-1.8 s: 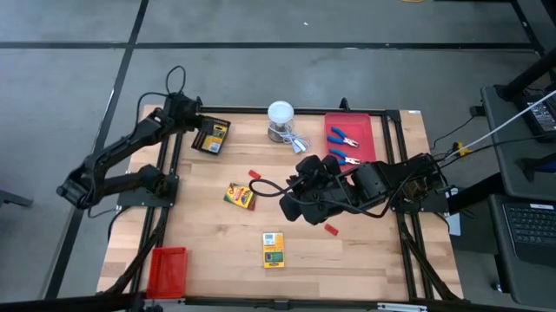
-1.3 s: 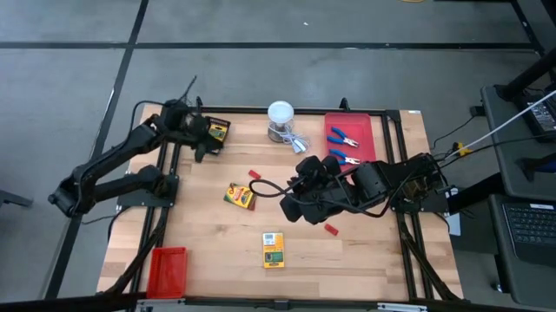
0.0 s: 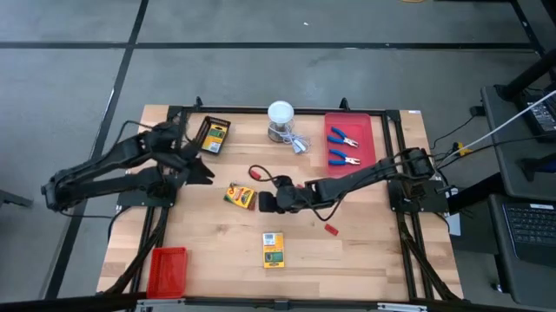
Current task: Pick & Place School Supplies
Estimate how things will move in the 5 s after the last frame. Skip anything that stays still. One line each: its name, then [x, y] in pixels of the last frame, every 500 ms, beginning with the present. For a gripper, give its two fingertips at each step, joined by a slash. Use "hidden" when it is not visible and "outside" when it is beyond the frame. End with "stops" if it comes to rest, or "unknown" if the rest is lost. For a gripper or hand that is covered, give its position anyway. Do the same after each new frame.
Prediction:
robot's right gripper: [259, 206]/[262, 207] [263, 192]/[269, 193] [255, 195]/[260, 197] [253, 196]/[258, 197] [255, 196]/[257, 196] [256, 197]/[256, 197] [254, 199]/[257, 199] [254, 196]/[256, 196] [254, 196]/[256, 196] [253, 200]/[255, 200] [243, 206]/[245, 204]

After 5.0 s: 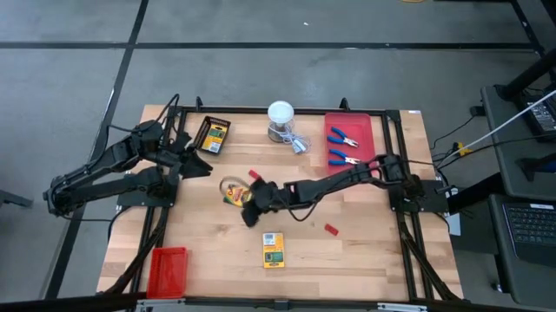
yellow crayon box: [239, 197] [239, 197] [239, 197] [239, 197] [235, 194] [235, 195] hidden hidden hidden [252, 215] [252, 215]
robot's left gripper: [212, 170]/[210, 174] [209, 170]/[206, 175] [208, 171]/[205, 175] [208, 171]/[205, 175] [208, 171]/[205, 175] [208, 171]/[205, 175] [206, 168]/[203, 173] [194, 170]/[192, 179] [191, 186]/[189, 194] [217, 205]/[217, 207] [230, 206]/[233, 209]
robot's right gripper: [243, 206]/[245, 204] [253, 201]/[253, 198] [257, 201]/[254, 192] [257, 201]/[255, 194] [253, 195]/[252, 190] [252, 192]/[252, 192] [245, 206]/[245, 206] [243, 197]/[243, 197] [246, 200]/[246, 200] [262, 225]/[264, 222] [266, 222]/[267, 221]

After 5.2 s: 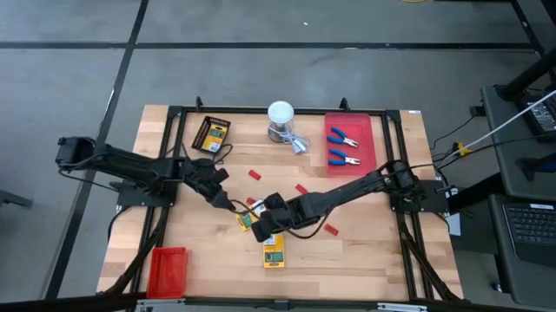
yellow crayon box: [251, 215] [253, 215] [251, 215] [251, 215] [253, 217] [252, 219] [251, 206] [223, 147] [208, 136] stops
robot's left gripper: [233, 206]/[236, 209] [236, 205]/[240, 209] [239, 206]/[244, 210] [243, 209]/[248, 214] [247, 214]/[252, 218] [248, 217]/[249, 217] [246, 207]/[247, 208] [216, 152]/[217, 152] [201, 139]/[202, 139] [202, 132]/[203, 132] [206, 132]/[209, 132]
robot's right gripper: [267, 225]/[267, 225] [269, 224]/[269, 224] [269, 223]/[269, 223] [265, 218]/[265, 218] [263, 218]/[263, 218] [259, 222]/[259, 222] [252, 211]/[252, 211] [264, 187]/[265, 186] [268, 189]/[268, 189] [270, 199]/[270, 199] [274, 200]/[275, 200]

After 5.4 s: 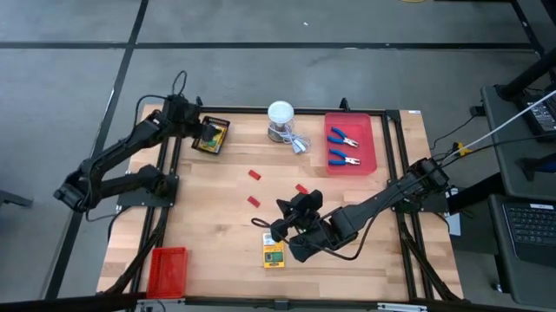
robot's left gripper: [215, 130]/[222, 133] [219, 177]/[218, 181] [218, 191]/[218, 194] [224, 208]/[227, 212] [232, 230]/[233, 230] [243, 240]/[243, 240] [250, 238]/[250, 238] [252, 237]/[252, 237] [255, 238]/[255, 238] stops
robot's right gripper: [277, 202]/[278, 202] [292, 238]/[293, 237] [289, 248]/[289, 248] [291, 253]/[292, 253] [283, 257]/[283, 257] [281, 252]/[281, 252] stops

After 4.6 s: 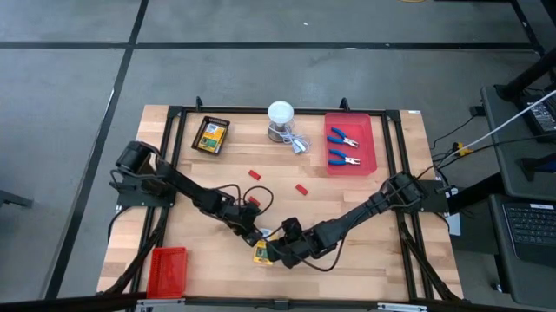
yellow crayon box: [265, 247] [266, 248] [266, 249] hidden [275, 254] stops
robot's left gripper: [256, 239]/[256, 239] [256, 239]/[256, 239] [257, 240]/[257, 240] [272, 246]/[272, 246] [277, 238]/[277, 238] [260, 228]/[259, 232] [264, 225]/[257, 236] [274, 230]/[266, 239] [279, 232]/[271, 241] [281, 236]/[272, 244] [279, 241]/[274, 247]
robot's right gripper: [276, 245]/[276, 245] [280, 250]/[280, 250] [281, 249]/[281, 249] [279, 248]/[279, 248] [277, 247]/[277, 247] [278, 247]/[278, 247] [278, 255]/[278, 255] stops

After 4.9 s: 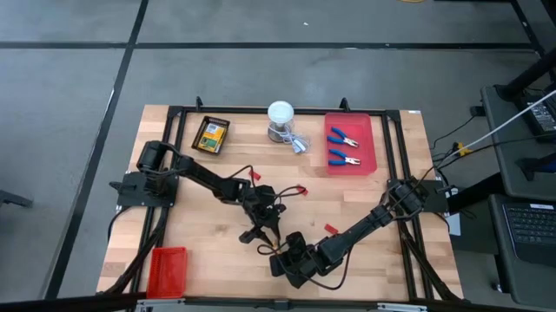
yellow crayon box: [278, 252] [276, 252] [272, 261] [261, 247] [261, 184] [217, 127] [219, 127] [216, 131] [213, 136] stops
robot's left gripper: [280, 240]/[274, 246] [277, 245]/[273, 249] [269, 250]/[268, 251] [256, 238]/[255, 239] [249, 180]/[249, 182] [208, 134]/[209, 135] [212, 137]/[213, 137] [208, 135]/[214, 135] [235, 135]/[241, 141] [241, 189]/[242, 197] [243, 200]/[239, 210]
robot's right gripper: [278, 259]/[278, 259] [277, 258]/[277, 258] [275, 252]/[275, 252] [291, 253]/[291, 253] [294, 253]/[294, 253] [294, 250]/[294, 250] [294, 247]/[294, 247] [294, 247]/[294, 247] [293, 244]/[293, 244] [284, 231]/[286, 230] [271, 234]/[273, 232]

